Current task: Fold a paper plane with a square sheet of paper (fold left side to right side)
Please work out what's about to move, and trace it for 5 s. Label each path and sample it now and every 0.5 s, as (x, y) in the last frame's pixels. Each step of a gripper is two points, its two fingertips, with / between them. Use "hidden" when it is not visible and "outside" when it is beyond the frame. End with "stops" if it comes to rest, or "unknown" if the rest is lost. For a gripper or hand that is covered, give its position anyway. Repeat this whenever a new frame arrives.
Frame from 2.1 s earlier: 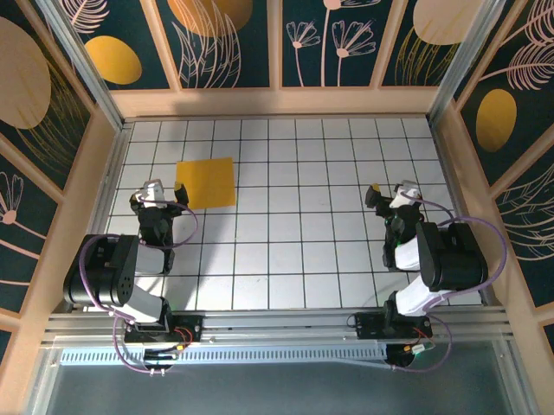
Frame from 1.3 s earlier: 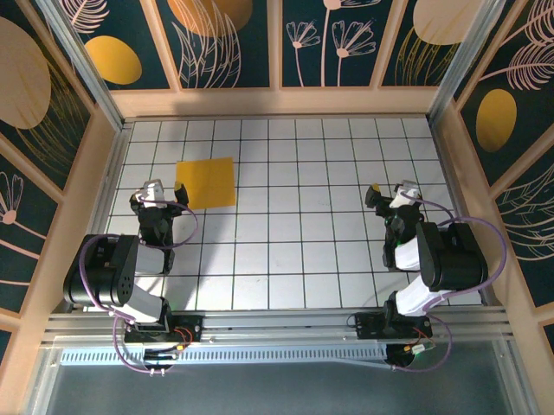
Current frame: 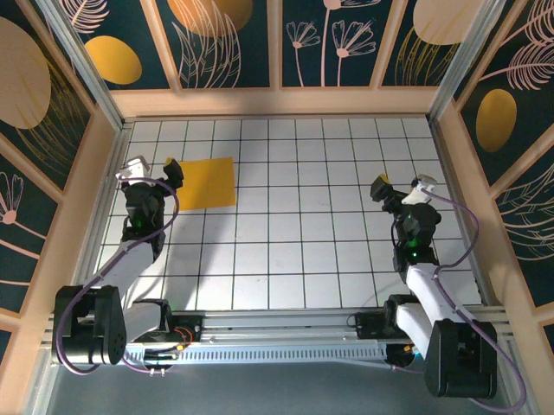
yellow square paper: (206, 183) (206, 183) (210, 185) (233, 197) (278, 221) (278, 221) (278, 221) (279, 220) (279, 220) (278, 221) (285, 209)
robot's left gripper: (138, 172)/(168, 161) (185, 174)/(205, 160) (203, 181)/(223, 167) (230, 194)/(249, 181) (274, 216)/(291, 201) (254, 201)/(274, 189) (251, 228)/(268, 225) (257, 230)/(270, 228) (258, 231)/(271, 228) (253, 223)/(268, 220) (223, 206)/(246, 201)
robot's right gripper: (382, 176)/(410, 184) (368, 180)/(393, 189) (367, 181)/(392, 189) (368, 180)/(394, 189) (364, 181)/(390, 190) (334, 178)/(359, 183) (287, 199)/(313, 197) (288, 206)/(313, 203) (282, 211)/(304, 208) (284, 214)/(295, 213) (285, 204)/(291, 203)

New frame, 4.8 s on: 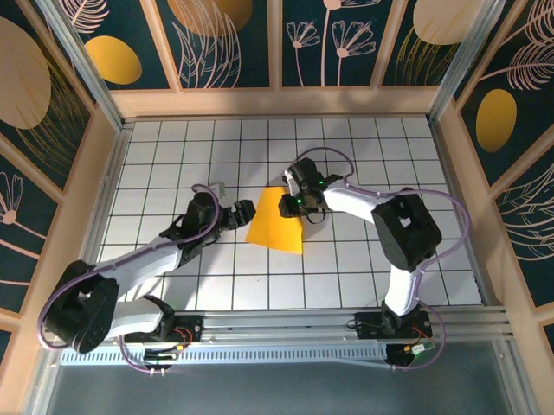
yellow square paper: (277, 220) (298, 194) (292, 199) (288, 202) (288, 201) (285, 222) (286, 222) (286, 222) (290, 220) (294, 218) (295, 219)
robot's left gripper: (231, 212)/(251, 206) (224, 193)/(246, 195) (245, 187)/(261, 203) (269, 192)/(272, 198) (270, 195)/(270, 195) (270, 217)/(270, 217) (267, 217)/(272, 217) (268, 216)/(279, 214) (280, 207)/(291, 203) (285, 208)/(295, 205) (286, 209)/(294, 207)
robot's right gripper: (283, 212)/(289, 211) (294, 187)/(298, 186) (293, 193)/(294, 191) (293, 198)/(295, 195) (301, 191)/(311, 182) (311, 189)/(328, 188) (309, 211)/(309, 211) (307, 220)/(307, 220) (305, 218)/(305, 218) (307, 214)/(312, 215) (300, 207)/(310, 210)

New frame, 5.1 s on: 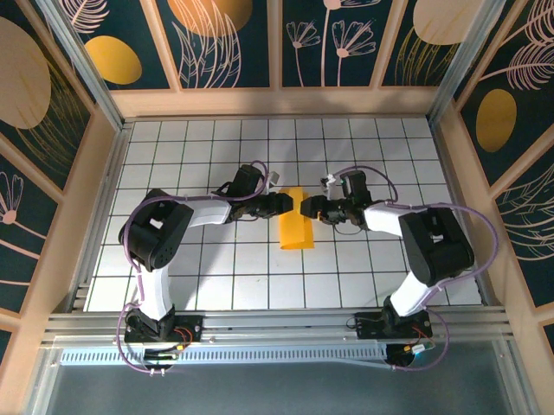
robot's left gripper: (286, 210)/(294, 207) (281, 206)/(292, 203) (275, 216)/(288, 213) (281, 216)/(291, 214) stops
robot's right gripper: (298, 210)/(307, 214) (300, 215)/(300, 215) (306, 219)/(306, 219) (306, 219)/(306, 219) (317, 208)/(323, 210) (332, 206)/(339, 209) stops

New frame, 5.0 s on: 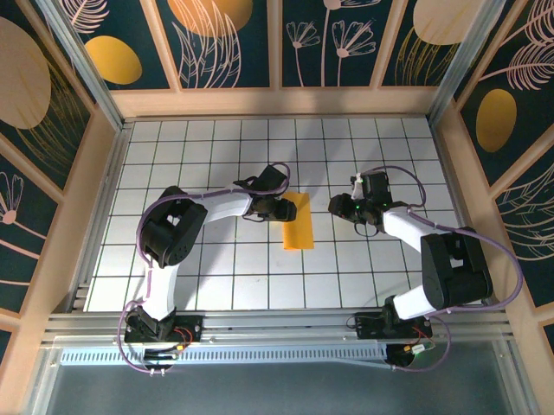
robot's left gripper: (280, 216)/(291, 216) (280, 216)/(291, 216) (280, 216)/(291, 216) (280, 217)/(291, 216) (280, 217)/(291, 217) (280, 216)/(291, 216) (280, 216)/(291, 216) (280, 216)/(292, 215) (271, 199)/(282, 198) (290, 219)/(296, 218) (282, 221)/(287, 220)
robot's right gripper: (330, 207)/(338, 210) (330, 207)/(338, 210) (329, 207)/(337, 210) (328, 208)/(334, 211) (307, 221)/(308, 221) (309, 219)/(310, 220) (306, 221)/(306, 221) stops

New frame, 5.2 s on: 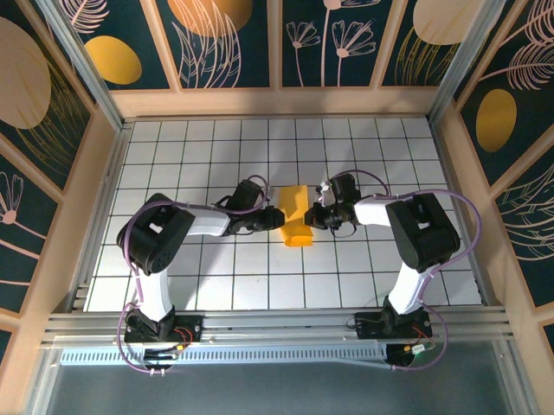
robot's left gripper: (279, 222)/(283, 221) (281, 218)/(284, 217) (287, 222)/(290, 222) (286, 223)/(289, 223) (286, 223)/(289, 223) (286, 223)/(289, 223) (278, 233)/(280, 233) (277, 221)/(278, 221) (288, 229)/(289, 229) (286, 234)/(287, 233) (285, 241)/(286, 241)
robot's right gripper: (305, 223)/(305, 223) (305, 223)/(305, 223) (305, 223)/(305, 223) (304, 223)/(304, 223) (300, 217)/(300, 217) (292, 214)/(292, 214) stops

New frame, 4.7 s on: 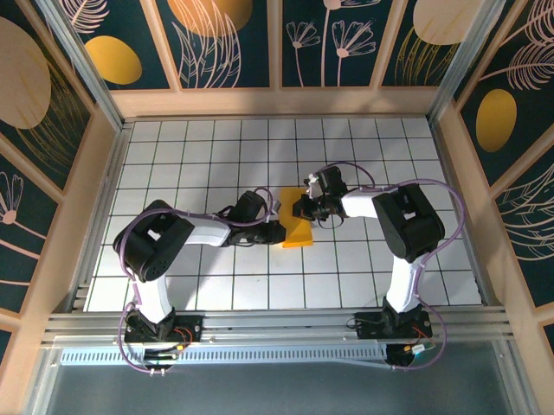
robot's left gripper: (285, 238)/(286, 238) (284, 244)/(285, 244) (282, 251)/(283, 251) (284, 228)/(284, 229) (286, 233)/(286, 233) (286, 234)/(286, 234) (286, 234)/(286, 234) (292, 218)/(293, 218) (287, 215)/(287, 215) (285, 212)/(285, 212) (280, 203)/(280, 202)
robot's right gripper: (293, 214)/(293, 214) (293, 214)/(293, 214) (293, 214)/(293, 214) (293, 215)/(293, 215) (292, 214)/(292, 214) (295, 207)/(295, 207) (297, 235)/(297, 235) stops

